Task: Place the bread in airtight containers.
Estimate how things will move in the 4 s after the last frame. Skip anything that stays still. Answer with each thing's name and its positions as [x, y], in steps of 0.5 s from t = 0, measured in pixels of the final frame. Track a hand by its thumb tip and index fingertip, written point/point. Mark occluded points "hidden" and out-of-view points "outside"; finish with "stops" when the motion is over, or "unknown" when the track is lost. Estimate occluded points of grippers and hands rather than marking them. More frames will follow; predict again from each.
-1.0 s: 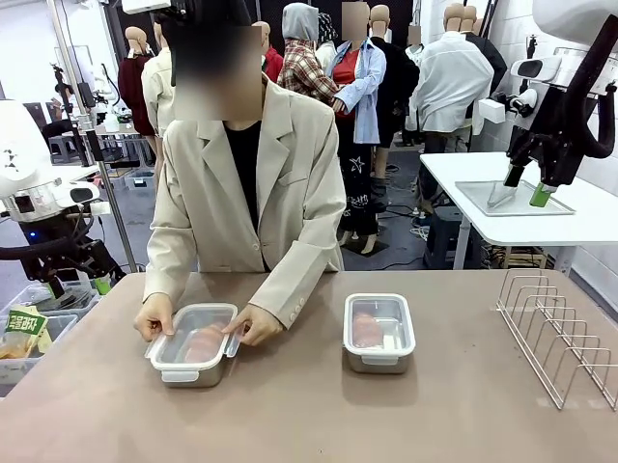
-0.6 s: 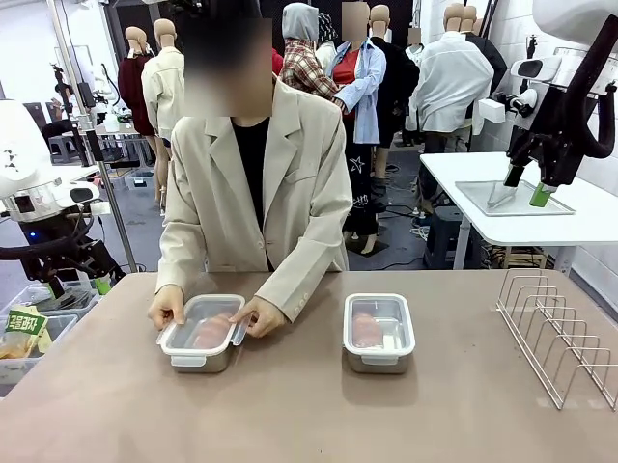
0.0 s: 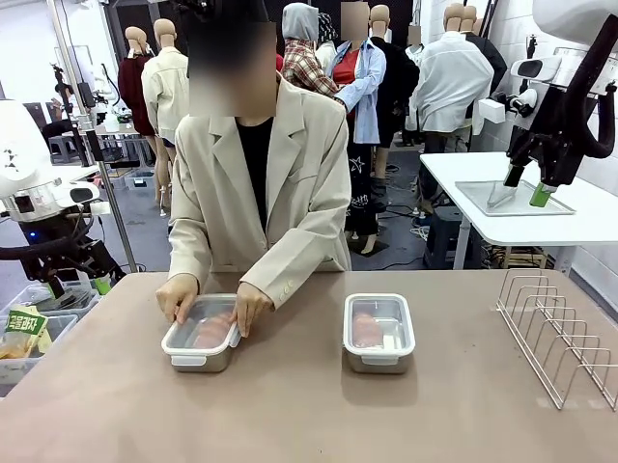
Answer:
hand on the left: [181, 322]/[171, 320] [180, 323]/[171, 322] [200, 321]/[184, 339] [211, 347]/[199, 365] [214, 319]/[196, 333] [271, 268]/[264, 269] outside outside outside
hand on the right: [232, 320]/[242, 335] [232, 322]/[239, 337] [206, 297]/[207, 310] [212, 297]/[210, 309] [223, 274]/[222, 284] [381, 255]/[378, 260] outside outside outside

